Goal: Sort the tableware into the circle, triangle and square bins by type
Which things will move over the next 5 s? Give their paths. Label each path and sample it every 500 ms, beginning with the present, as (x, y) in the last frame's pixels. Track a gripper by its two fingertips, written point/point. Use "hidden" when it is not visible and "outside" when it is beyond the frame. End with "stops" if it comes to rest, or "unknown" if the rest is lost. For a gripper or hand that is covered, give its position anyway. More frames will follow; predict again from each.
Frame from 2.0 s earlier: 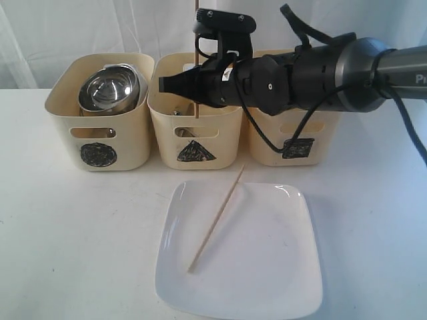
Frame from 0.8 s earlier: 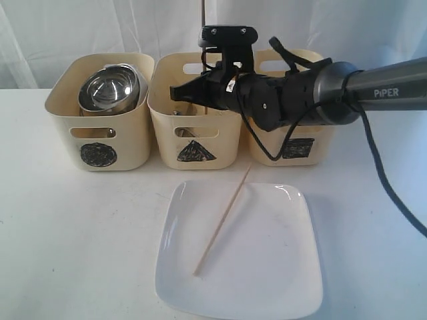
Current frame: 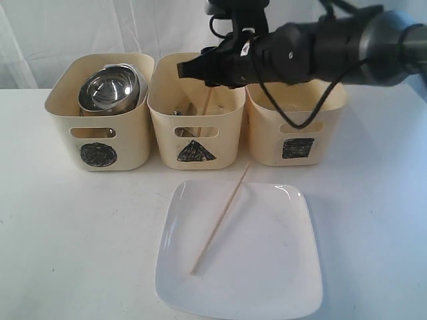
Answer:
wooden chopstick: (220, 219) (221, 219) (221, 219) (224, 222) (228, 226) (231, 230) (243, 206) (240, 102) (218, 52) (200, 59) (193, 90)
black robot gripper: (200, 75)/(216, 71) (225, 142)/(252, 138) (218, 191)/(249, 190) (219, 202)/(245, 202) (222, 204)/(240, 204) (226, 206)/(235, 206) (230, 180)/(241, 180) (235, 76)/(241, 75) (217, 41)/(221, 41) (197, 56)/(204, 55) (188, 69)/(206, 67)

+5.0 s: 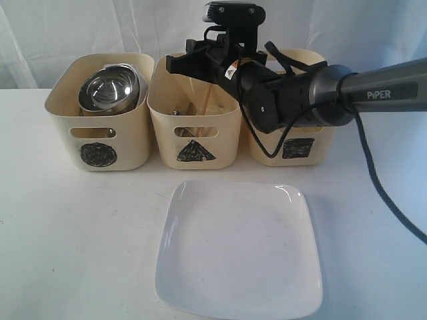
wooden chopstick: (204, 115) (207, 129) stops
wooden chopstick: (193, 90) (191, 118) stops
black robot gripper: (188, 69)/(206, 67) (192, 61)/(211, 59) (249, 94)/(275, 98) (299, 146)/(328, 156) (337, 228)/(366, 243) (326, 232)/(356, 246) (315, 237)/(346, 249) (306, 241)/(338, 252) (301, 241)/(330, 252) (295, 240)/(323, 253) (288, 237)/(318, 251)

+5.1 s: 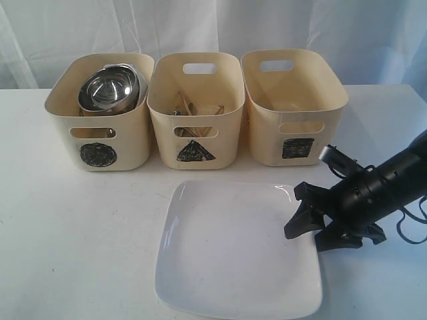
white square plate: (239, 248) (234, 248) (229, 245) (231, 220) (254, 145) (277, 71) (313, 25) (335, 29) (336, 50) (326, 59) (321, 74)
black robot gripper: (287, 237)/(318, 250) (284, 236)/(313, 247) (292, 237)/(307, 241) (295, 203)/(309, 207) (319, 129)/(332, 134) (342, 55)/(354, 61) (385, 11)/(394, 17) (387, 8)/(394, 13) (355, 16)/(363, 21) (344, 13)/(357, 20) (340, 10)/(360, 21)

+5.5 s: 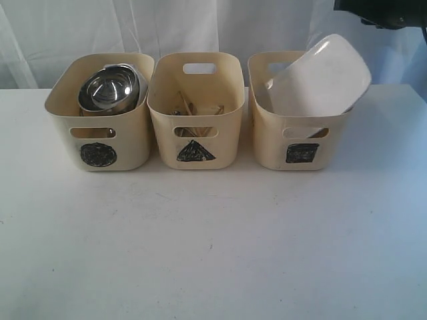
black robot gripper: (335, 7)/(362, 22) (332, 9)/(357, 22) (359, 1)/(375, 7) outside outside outside outside outside outside outside outside

